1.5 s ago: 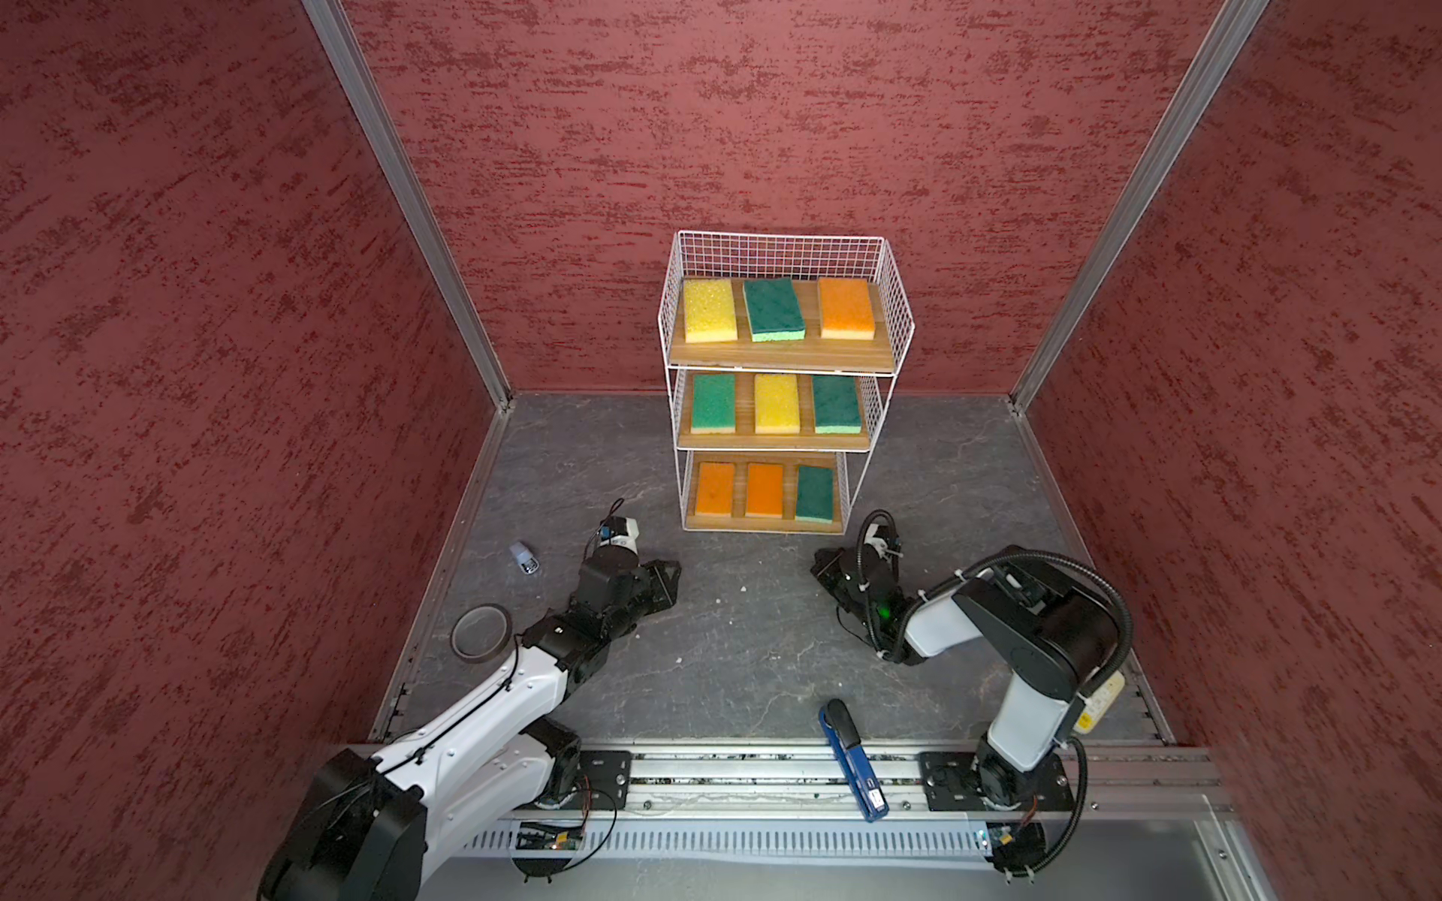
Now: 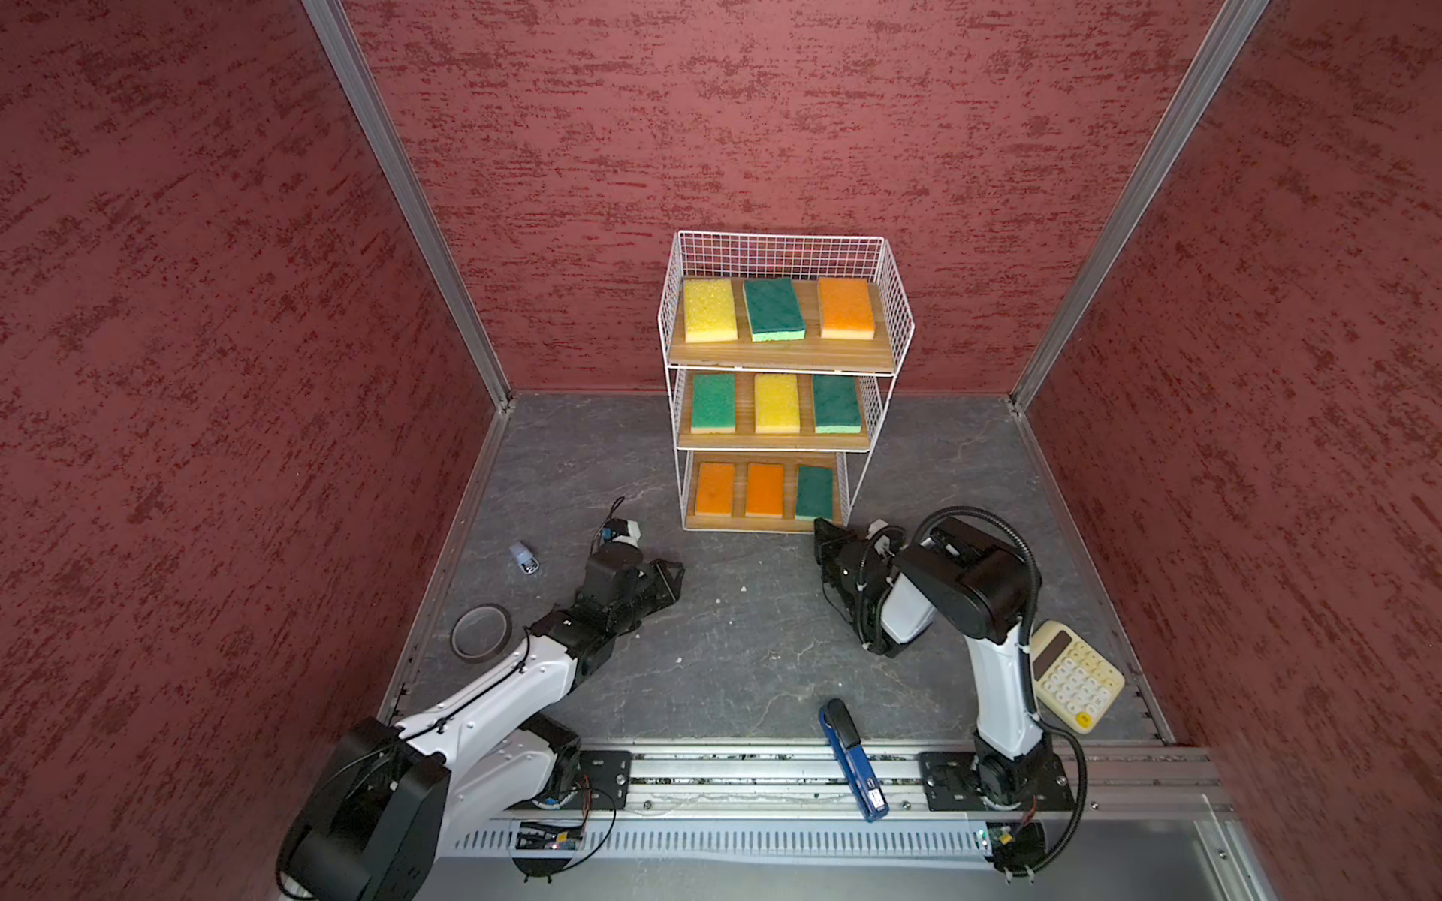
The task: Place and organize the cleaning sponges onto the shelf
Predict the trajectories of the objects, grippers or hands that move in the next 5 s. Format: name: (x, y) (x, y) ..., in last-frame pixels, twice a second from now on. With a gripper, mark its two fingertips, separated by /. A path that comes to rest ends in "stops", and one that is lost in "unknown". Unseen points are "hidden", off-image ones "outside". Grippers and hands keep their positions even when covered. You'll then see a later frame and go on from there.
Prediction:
robot's left gripper: (670, 574)/(683, 568) (669, 575)/(681, 569) (669, 578)/(681, 572) (669, 579)/(681, 572) (665, 580)/(680, 572) (628, 575)/(658, 565) (576, 552)/(633, 533) (518, 539)/(573, 512) (533, 522)/(587, 507) (553, 509)/(605, 501) (556, 507)/(608, 500)
robot's right gripper: (821, 520)/(821, 521) (828, 521)/(828, 521) (832, 520)/(832, 520) (833, 518)/(833, 518) (841, 534)/(841, 534) (834, 529)/(839, 536) (883, 507)/(932, 532) (980, 484)/(1034, 510) (962, 499)/(1012, 518) (939, 508)/(990, 515) (940, 504)/(991, 511)

